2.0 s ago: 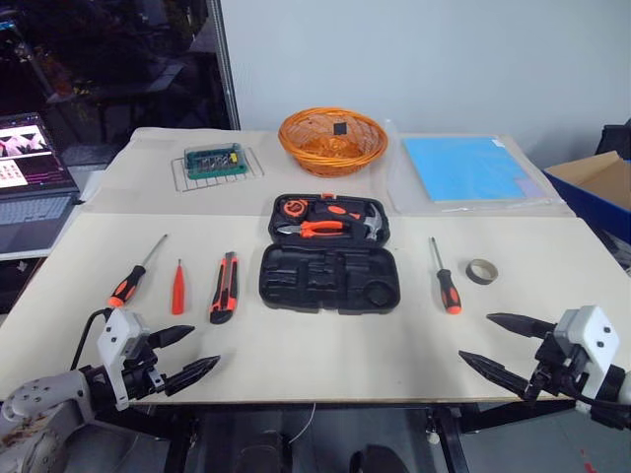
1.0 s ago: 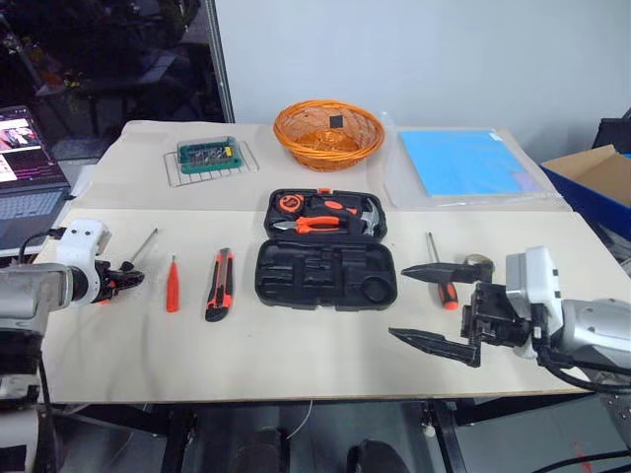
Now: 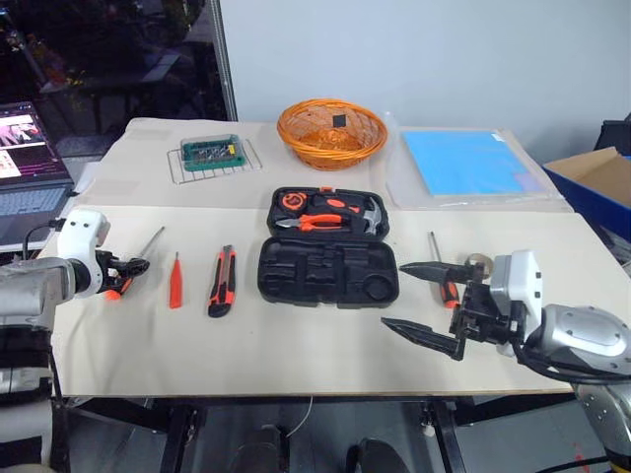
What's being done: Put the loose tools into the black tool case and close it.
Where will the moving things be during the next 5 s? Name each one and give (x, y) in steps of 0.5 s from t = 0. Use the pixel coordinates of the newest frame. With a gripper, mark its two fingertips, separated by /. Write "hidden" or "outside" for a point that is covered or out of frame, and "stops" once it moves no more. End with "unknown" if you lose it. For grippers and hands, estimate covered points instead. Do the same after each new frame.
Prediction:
black and orange screwdriver: (132, 267) (148, 259) (231, 243) (309, 242) (307, 243) (312, 244) (317, 249) (315, 248) (313, 247) (310, 247) (306, 247)
black and orange screwdriver: (444, 275) (444, 274) (448, 273) (443, 271) (448, 271) (452, 273) (449, 276) (446, 274) (444, 272) (412, 265) (375, 259)
small red tester screwdriver: (175, 282) (176, 282) (181, 279) hidden hidden (182, 277) (188, 281) (183, 282) (177, 283) hidden hidden
left gripper: (136, 262)/(150, 264) (161, 255)/(172, 257) (240, 234)/(246, 239) (312, 237)/(315, 246) (308, 237)/(312, 246) (314, 242)/(317, 247) (317, 246)/(318, 251) (322, 260)/(330, 281) (328, 273)/(342, 310) (298, 276)/(314, 313) (267, 278)/(285, 313)
right gripper: (398, 268)/(381, 318) (391, 271)/(372, 318) (424, 270)/(395, 308) (451, 270)/(415, 300) (450, 266)/(412, 298) (445, 264)/(405, 291) (461, 272)/(420, 295) (459, 277)/(427, 291) (456, 282)/(434, 288) (421, 271)/(411, 278) (379, 259)/(373, 267)

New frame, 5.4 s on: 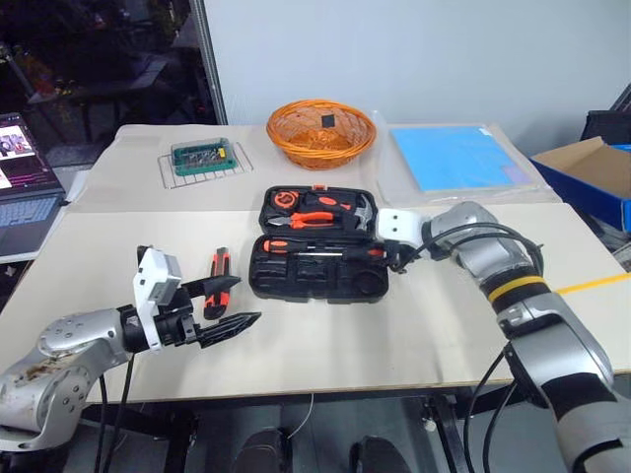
black tool case: (318, 245) (309, 245) (297, 245) (305, 243) (303, 243) (300, 248) (299, 249) (299, 249) (300, 250) (302, 251) (307, 252)
black and orange screwdriver: (303, 246) (293, 247) (281, 248) (289, 245) (287, 245) (284, 250) (283, 251) (283, 251) (284, 252) (286, 252) (291, 254)
black and orange screwdriver: (345, 254) (335, 252) (322, 250) (305, 240) (319, 251) (321, 257) (321, 259) (320, 259) (319, 261) (317, 263) (323, 264)
orange and black utility knife: (218, 284) (209, 287) (200, 291) (207, 287) (205, 288) (205, 288) (205, 288) (205, 288) (207, 287) (209, 287) (213, 285)
right gripper: (345, 250)/(342, 258) (335, 249)/(332, 257) (323, 247)/(320, 256) (324, 237)/(321, 247) (324, 247)/(321, 256) (332, 240)/(331, 248) (329, 245)/(328, 253) (319, 254)/(317, 266) (318, 256)/(316, 266) (317, 257)/(315, 266) (323, 259)/(321, 268)

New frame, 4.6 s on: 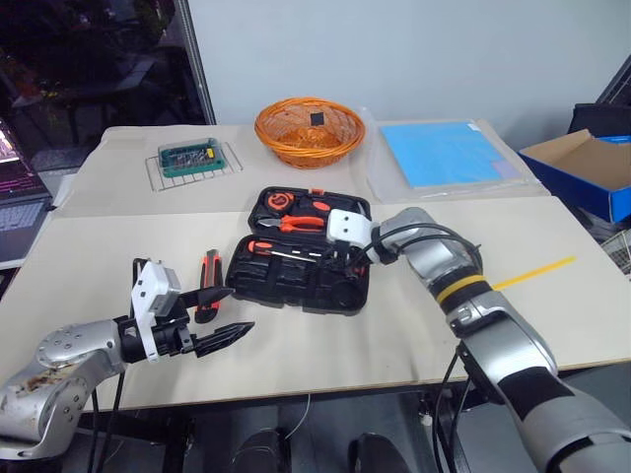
black tool case: (302, 251) (309, 252) (310, 265) (310, 266) (311, 267) (312, 262) (320, 252) (325, 245) (329, 244) stops
black and orange screwdriver: (286, 252) (293, 254) (293, 265) (294, 266) (295, 267) (296, 263) (304, 254) (308, 248) (312, 247) (319, 246) (317, 245)
black and orange screwdriver: (318, 262) (324, 265) (329, 280) (329, 280) (329, 282) (330, 277) (338, 265) (343, 257) (346, 257) (355, 257) (353, 256)
small red tester screwdriver: hidden hidden hidden hidden hidden hidden hidden (166, 285) (170, 279) (314, 258) (317, 259)
orange and black utility knife: (209, 287) (214, 285) (211, 286) (212, 286) (214, 286) (211, 286) (213, 285) (215, 283) (219, 282) (227, 279) (224, 280)
roll of dark tape: hidden hidden hidden hidden (466, 259) (465, 257) (467, 258) (468, 258) hidden (483, 261) (480, 260)
left gripper: (236, 290)/(255, 323) (237, 286)/(257, 319) (246, 286)/(265, 318) (249, 283)/(269, 316) (244, 285)/(263, 316) (224, 285)/(248, 309) (184, 274)/(219, 284) (157, 277)/(189, 276) (163, 295)/(175, 295) (289, 259)/(293, 271) (293, 257)/(296, 266)
right gripper: (318, 257)/(317, 266) (324, 259)/(322, 268) (331, 253)/(330, 264) (331, 261)/(329, 268) (328, 303)/(326, 308) (328, 330)/(326, 335) (336, 306)/(334, 314) (336, 286)/(334, 312) (342, 247)/(340, 303) (414, 259)/(393, 305) (431, 263)/(404, 308)

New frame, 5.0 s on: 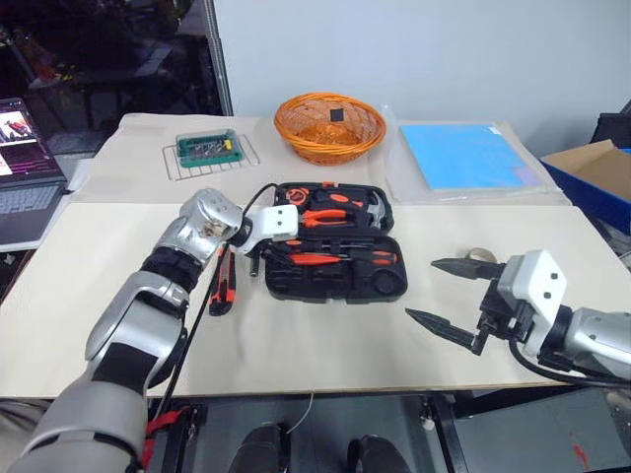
small red tester screwdriver: (317, 259) (317, 259) (313, 264) (315, 263) (315, 263) (311, 264) (301, 262) (301, 262) (306, 262) stops
orange and black utility knife: (224, 280) (225, 280) (223, 280) hidden hidden (226, 280) (223, 281) (229, 276) (240, 269) (312, 275) (318, 279)
left gripper: (293, 257)/(296, 266) (294, 256)/(297, 265) (284, 256)/(288, 269) (311, 244)/(311, 255) (322, 256)/(323, 263) (310, 248)/(314, 255) (275, 210)/(291, 217) (235, 231)/(255, 236) (230, 279)/(248, 281) (300, 279)/(307, 288) (303, 279)/(307, 290)
right gripper: (431, 263)/(404, 308) (434, 264)/(405, 307) (432, 263)/(404, 306) (427, 262)/(399, 306) (428, 261)/(399, 305) (426, 261)/(398, 305) (419, 260)/(391, 306) (410, 260)/(387, 310) (404, 260)/(385, 312) (436, 265)/(412, 316) (447, 269)/(419, 319)

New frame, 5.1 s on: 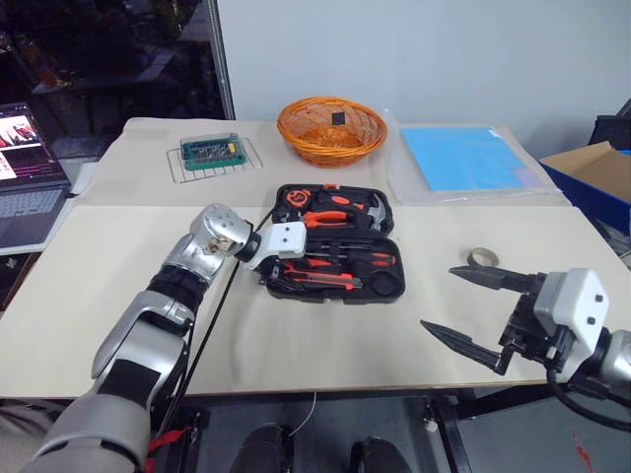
roll of dark tape: (483, 260) (484, 263) (487, 267) (486, 267) (480, 263) (474, 259) (400, 248) (385, 278) (383, 289) (383, 288) (377, 287)
left gripper: (301, 279)/(305, 290) (308, 279)/(311, 288) (319, 277)/(321, 284) (332, 269)/(336, 281) (347, 255)/(358, 278) (363, 241)/(380, 275) (309, 267)/(324, 300) (299, 270)/(313, 304) (297, 271)/(312, 305) (272, 218)/(295, 227) (274, 211)/(278, 215)
right gripper: (449, 270)/(420, 320) (446, 273)/(418, 321) (442, 279)/(415, 323) (455, 272)/(430, 305) (462, 264)/(447, 286) (469, 256)/(463, 266) (398, 254)/(393, 261) (381, 282)/(376, 291) (381, 286)/(376, 300) (383, 203)/(366, 220) (385, 210)/(383, 215)

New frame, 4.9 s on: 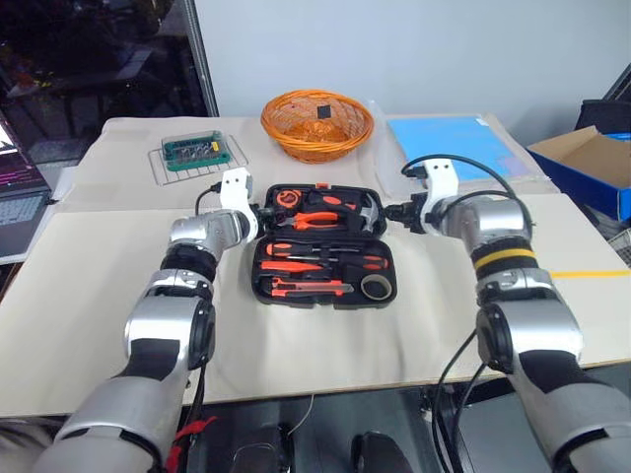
black tool case: (323, 247) (328, 250) (335, 248) (342, 245) (342, 263) (338, 293) (341, 271) (336, 234) (329, 234) stops
black and orange screwdriver: (307, 249) (310, 252) (315, 253) (320, 254) (322, 257) hidden hidden hidden hidden hidden hidden
black and orange screwdriver: (343, 260) (348, 263) (353, 265) (358, 268) (359, 274) hidden hidden hidden hidden hidden hidden
small red tester screwdriver: (295, 266) (299, 270) (303, 270) (308, 269) (308, 272) hidden hidden hidden hidden hidden hidden
orange and black utility knife: (306, 288) (311, 292) (314, 292) (317, 292) (313, 297) hidden hidden hidden hidden hidden hidden
roll of dark tape: (376, 287) (382, 290) (386, 293) (390, 297) (387, 308) hidden hidden hidden hidden hidden hidden
left gripper: (274, 210)/(278, 214) (274, 214)/(277, 219) (276, 212)/(279, 217) (278, 211)/(280, 216) (273, 231)/(275, 240) (252, 285)/(254, 314) (284, 297)/(282, 334) (315, 247)/(326, 278) (315, 253)/(326, 283) (309, 256)/(321, 285) (305, 257)/(316, 286)
right gripper: (385, 208)/(383, 213) (385, 217)/(383, 222) (397, 221)/(395, 226) (409, 226)/(407, 230) (420, 260)/(418, 264) (422, 329)/(420, 334) (379, 308)/(375, 314) (399, 239)/(385, 257) (396, 252)/(367, 272) (370, 259)/(344, 270) (361, 262)/(342, 268)

